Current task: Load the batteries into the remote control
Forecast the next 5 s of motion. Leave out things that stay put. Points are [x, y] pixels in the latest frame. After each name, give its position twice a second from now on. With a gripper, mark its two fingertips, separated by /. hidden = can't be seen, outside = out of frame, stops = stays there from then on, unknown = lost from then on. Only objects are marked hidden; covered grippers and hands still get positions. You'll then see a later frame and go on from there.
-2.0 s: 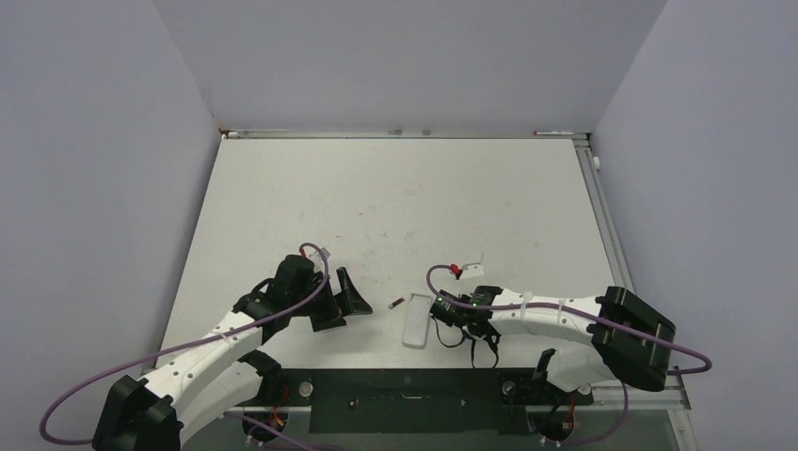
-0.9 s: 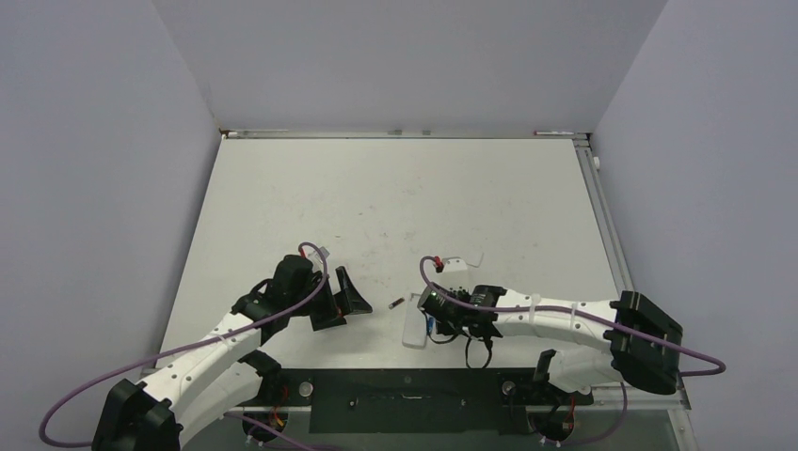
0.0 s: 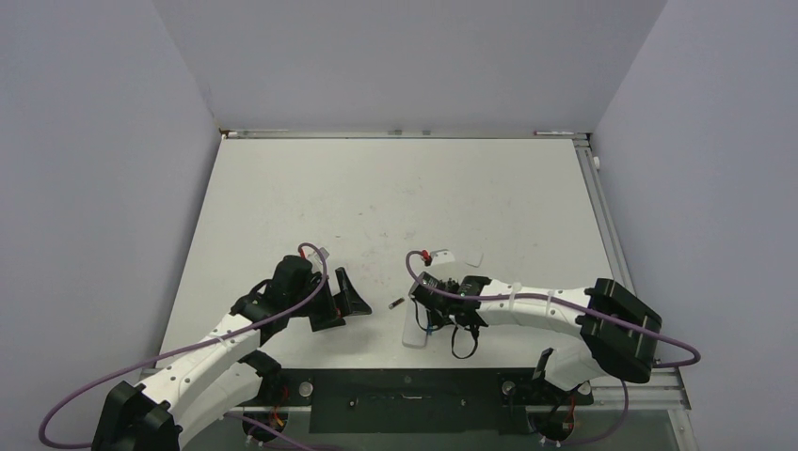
robot's left gripper: [345, 321]/[370, 309] [345, 321]/[370, 309] [345, 321]/[370, 309] [345, 321]/[370, 309] [345, 322]/[370, 310] [343, 326]/[369, 314] [343, 326]/[369, 314] [345, 327]/[371, 314] [360, 318]/[387, 304] [386, 301]/[411, 286] [402, 275]/[420, 266]
robot's right gripper: [434, 315]/[444, 313] [427, 315]/[437, 313] [433, 317]/[443, 314] [441, 328]/[452, 325] [434, 324]/[449, 316] [435, 323]/[449, 311] [433, 325]/[445, 313] [433, 325]/[438, 320] [443, 325]/[447, 323] [442, 307]/[446, 305] [449, 299]/[453, 297]

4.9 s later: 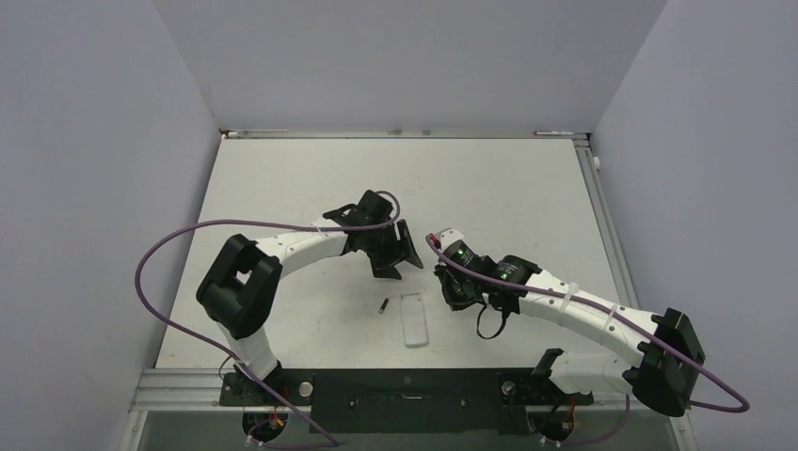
robot's left gripper: [402, 276]/[421, 266] [406, 283]/[414, 280] [410, 293]/[413, 292] [415, 299]/[418, 298] [404, 282]/[411, 280] [376, 291]/[390, 287] [361, 312]/[381, 306] [356, 318]/[379, 310] stops
robot's right gripper: [448, 299]/[452, 297] [453, 297]/[458, 295] [452, 300]/[456, 298] [440, 299]/[444, 296] [434, 297]/[437, 293] [433, 295]/[435, 291] [426, 298]/[427, 294] [418, 304]/[419, 299] stops

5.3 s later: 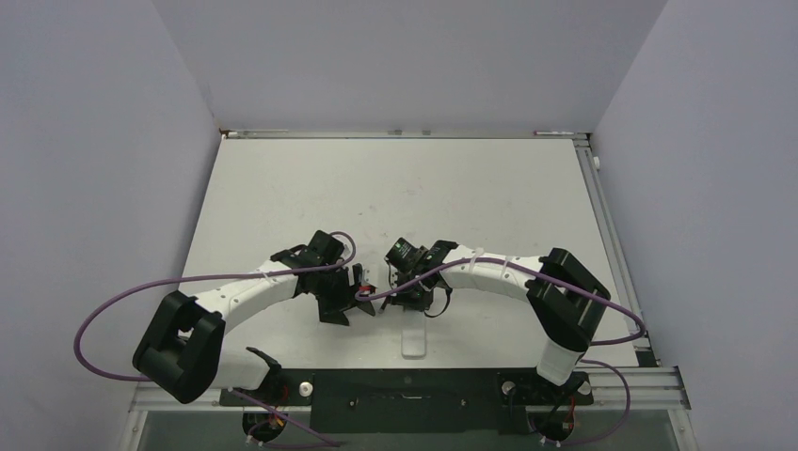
robot's left gripper: [350, 322]/[373, 313] [349, 323]/[373, 314] [349, 323]/[373, 314] [352, 321]/[376, 311] [364, 325]/[388, 315] [385, 312]/[402, 304] [394, 312]/[406, 306] [400, 307]/[405, 304] stops
robot's right gripper: [414, 308]/[415, 302] [414, 309]/[414, 302] [414, 309]/[414, 302] [409, 302]/[409, 294] [411, 287]/[415, 279] [433, 283]/[442, 278] [430, 287]/[439, 284] [429, 293]/[435, 292] [426, 297]/[432, 295] [423, 302]/[429, 301] [421, 303]/[426, 302]

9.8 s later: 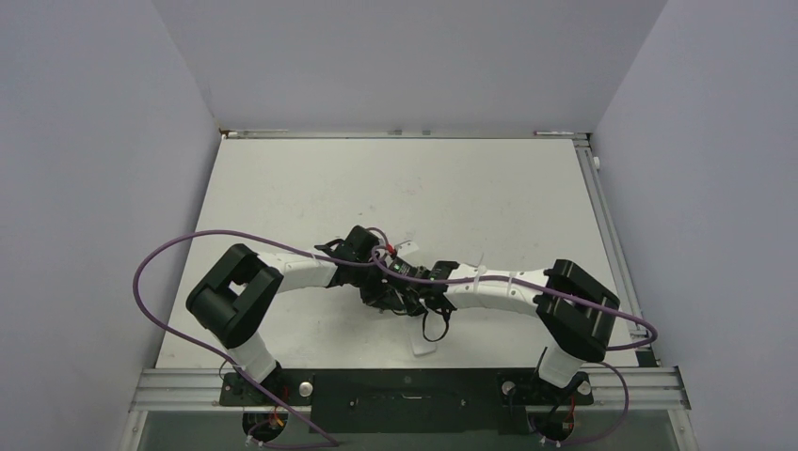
blue battery: hidden hidden [413, 304] [413, 304] [420, 303] hidden hidden hidden hidden [424, 333] [424, 333]
robot's left gripper: [401, 307]/[403, 306] [401, 306]/[405, 303] [402, 311]/[406, 309] [398, 319]/[400, 318] [405, 313]/[407, 313] [416, 304]/[418, 303] [399, 295]/[401, 295] [368, 271]/[369, 271] [354, 282]/[356, 282] [351, 296]/[354, 295] [347, 303]/[355, 300]
robot's right gripper: [413, 306]/[417, 305] [413, 296]/[421, 293] [438, 316]/[444, 314] [445, 333]/[449, 332] [431, 347]/[435, 345] [417, 346]/[420, 344] [403, 340]/[406, 338] [392, 328]/[396, 326] [399, 309]/[403, 308] [399, 303]/[403, 302] [383, 294]/[396, 289]

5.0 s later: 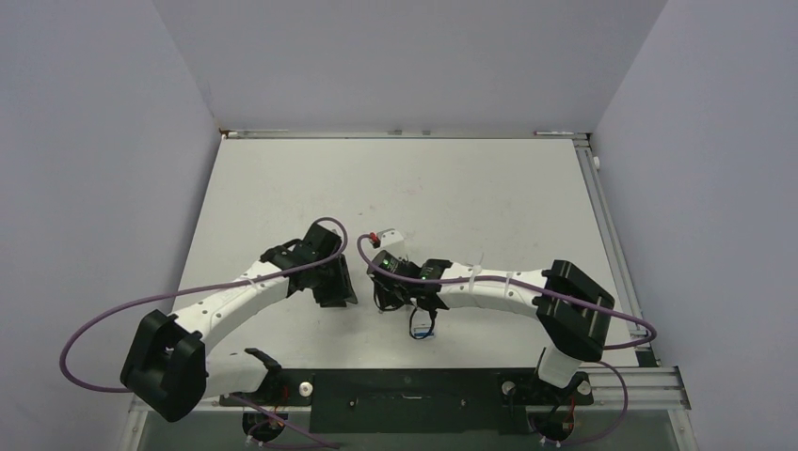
robot's left gripper: [346, 303]/[355, 300] [341, 311]/[355, 306] [339, 313]/[354, 308] [338, 313]/[353, 307] [343, 313]/[356, 307] [350, 311]/[363, 304] [366, 309]/[376, 302] [373, 312]/[379, 306] [376, 315]/[381, 310] stops
robot's right gripper: [382, 295]/[396, 290] [379, 306]/[395, 301] [373, 307]/[387, 303] [379, 306]/[384, 305] [382, 310]/[386, 308] [382, 312]/[386, 309] [384, 319]/[387, 315] [383, 319]/[385, 315] [381, 318]/[383, 314] [381, 317]/[383, 313] [380, 318]/[389, 301]

